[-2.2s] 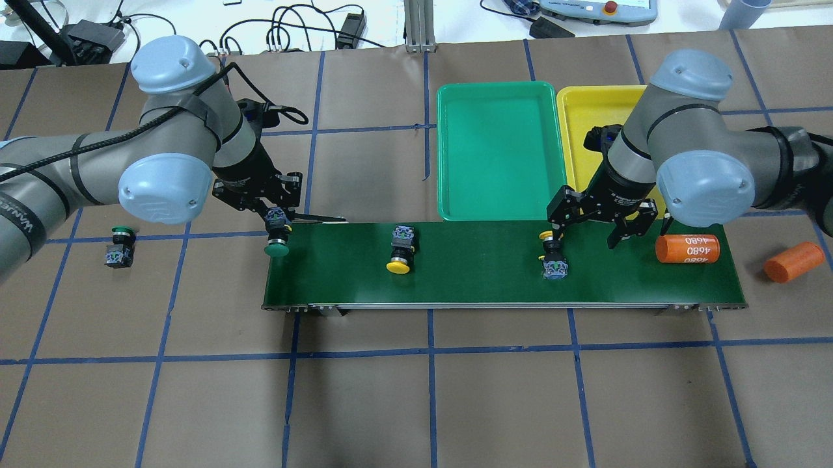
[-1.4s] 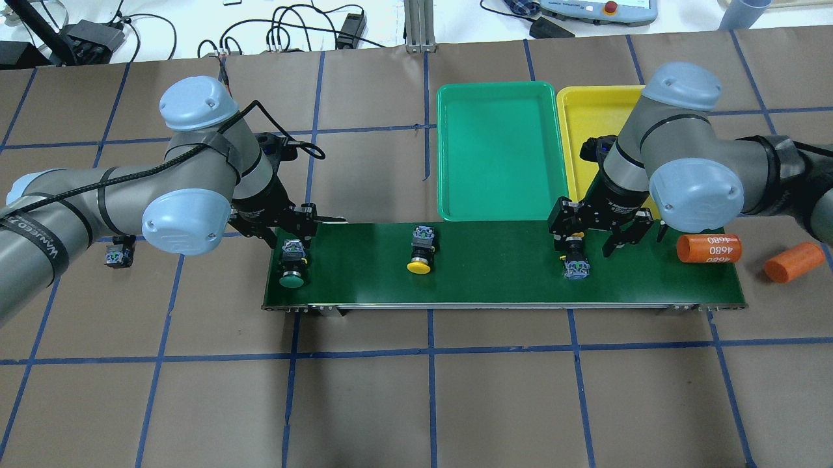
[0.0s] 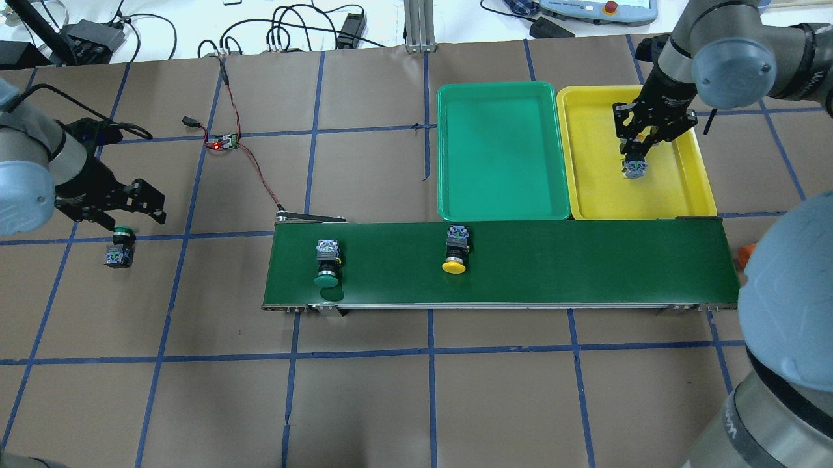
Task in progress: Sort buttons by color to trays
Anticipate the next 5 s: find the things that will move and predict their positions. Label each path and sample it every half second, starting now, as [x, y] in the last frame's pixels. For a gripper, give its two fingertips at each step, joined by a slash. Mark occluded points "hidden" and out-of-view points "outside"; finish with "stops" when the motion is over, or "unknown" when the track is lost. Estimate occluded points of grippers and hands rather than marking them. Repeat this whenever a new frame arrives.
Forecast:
green push button: [328, 263] [340, 263] [352, 263] [365, 263] [377, 263] [389, 263] [403, 263] [416, 263] [428, 263] [440, 263] [452, 263]
green push button: [120, 247] [120, 247] [120, 247] [121, 246] [139, 233] [178, 202] [244, 198] [272, 222] [280, 234] [286, 239] [302, 240]
yellow push button: [457, 250] [469, 250] [481, 250] [494, 249] [506, 248] [519, 248] [532, 248] [545, 248] [558, 248] [570, 248] [582, 248]
orange cylinder with white print: [760, 251] [762, 233] [759, 226] [759, 226] [759, 226] [759, 226] [759, 226] hidden hidden hidden hidden
robot's left gripper: [120, 227]/[166, 221] [109, 244]/[153, 236] [101, 249]/[146, 244] [111, 253]/[147, 250] [125, 243]/[145, 242] [161, 207]/[182, 205] [238, 203]/[259, 200] [271, 233]/[292, 230] [276, 241]/[297, 238] [270, 244]/[300, 240] [252, 231]/[301, 225]
robot's right gripper: [623, 150]/[640, 151] [629, 143]/[668, 148] [620, 180]/[670, 185] [600, 221]/[649, 229] [588, 233]/[636, 243] [585, 229]/[632, 239] [584, 231]/[631, 241] [584, 233]/[630, 243] stops

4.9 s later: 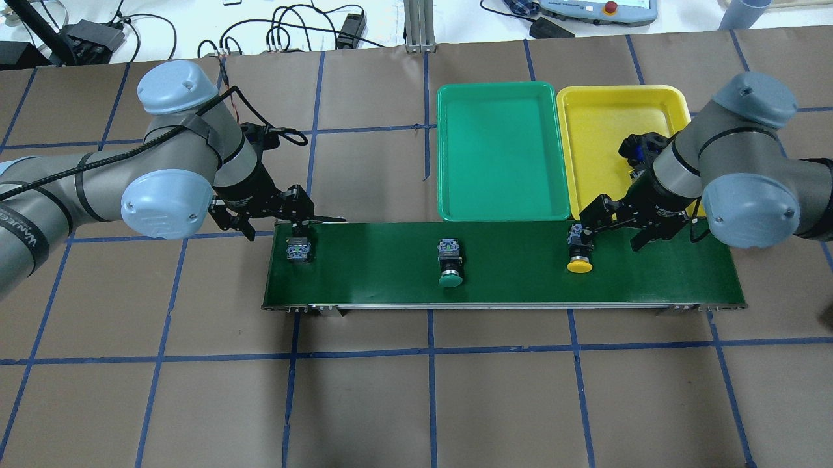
green push button: [449, 263] [461, 263] [473, 263] [485, 262] [498, 261] [511, 261] [523, 261] [534, 261] [547, 261] [559, 261] [571, 261]
green push button: [299, 241] [311, 240] [322, 240] [333, 241] [345, 241] [357, 241] [369, 241] [379, 241] [392, 241] [403, 241] [414, 241]
yellow push button: [579, 248] [592, 248] [605, 243] [617, 225] [627, 172] [616, 170] [607, 175] stops
robot's left gripper: [257, 238]/[304, 232] [222, 199]/[277, 192] [166, 172]/[233, 164] [147, 180]/[217, 175] [143, 182]/[215, 176] [143, 185]/[215, 180] [140, 189]/[213, 183] [140, 193]/[212, 188] stops
robot's right gripper: [584, 238]/[631, 245] [584, 238]/[631, 245] [587, 240]/[625, 246] [606, 220]/[627, 222] [616, 162]/[635, 163] [612, 154]/[643, 156] [612, 163]/[659, 167] [598, 221]/[644, 226] [594, 227]/[640, 232] [589, 230]/[634, 237] [589, 233]/[634, 241]

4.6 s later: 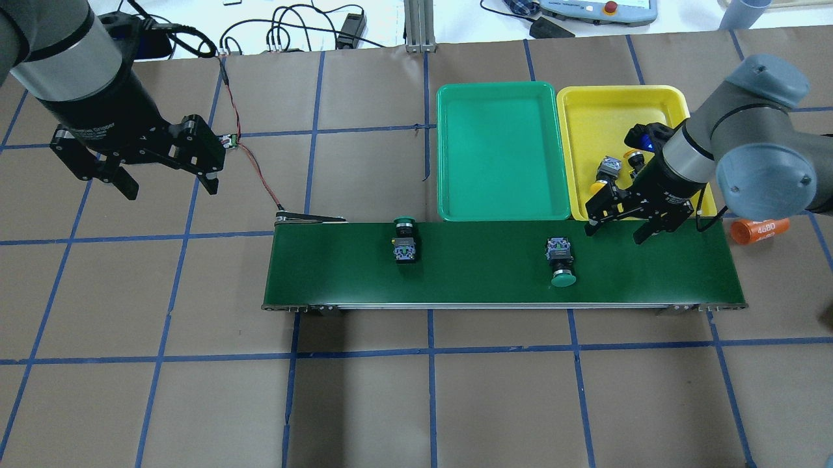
green push button: [561, 261] [573, 261] [586, 261] [598, 261] [610, 261] [623, 261] [627, 240] [614, 197] [561, 160] [527, 174] [527, 174]
green push button: [405, 241] [416, 241] [429, 241] [440, 241] [451, 241] [463, 241] [476, 241] [488, 241] [500, 241] [513, 241] [525, 241]
robot's right gripper: [589, 230]/[634, 238] [589, 234]/[634, 242] [588, 237]/[634, 245] [589, 237]/[634, 245] [595, 242]/[641, 249] [600, 250]/[640, 255] [615, 249]/[637, 251] [600, 186]/[621, 190] [549, 148]/[568, 152] [538, 149]/[577, 158] [584, 181]/[634, 188]

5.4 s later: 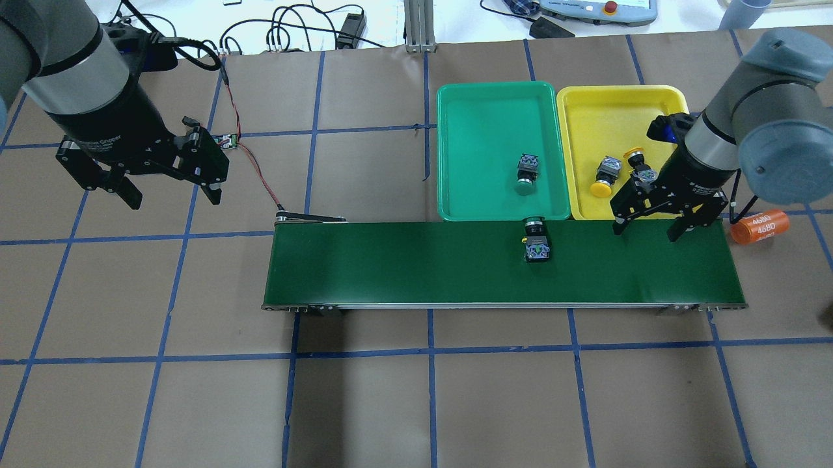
green push button: [536, 241] [548, 240] [560, 239] [573, 239] [585, 239] [596, 239] [609, 239] [621, 239] [634, 234] [648, 207] [610, 163]
robot's right gripper: [616, 229]/[667, 235] [608, 232]/[654, 241] [605, 227]/[649, 236] [608, 232]/[652, 240] [608, 235]/[652, 243] [607, 236]/[651, 244] [607, 237]/[651, 245] [607, 240]/[651, 248] [621, 251]/[655, 256] [651, 239]/[674, 241] [593, 172]/[615, 173]

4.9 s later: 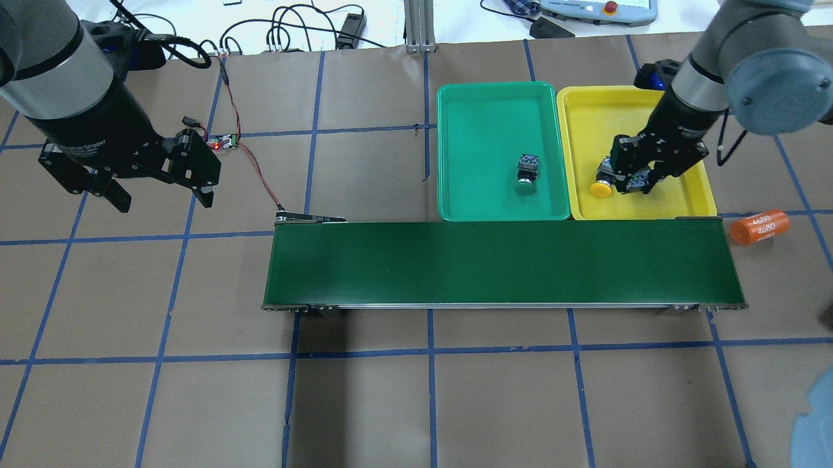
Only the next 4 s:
green push button: [634, 172] [537, 135] [514, 139] [500, 148] stops
robot's right gripper: [620, 189]/[643, 190] [522, 144]/[543, 146] [490, 142]/[518, 149] [527, 141]/[577, 142] [579, 157]/[645, 154] [582, 136]/[654, 136] [586, 149]/[657, 147] stops

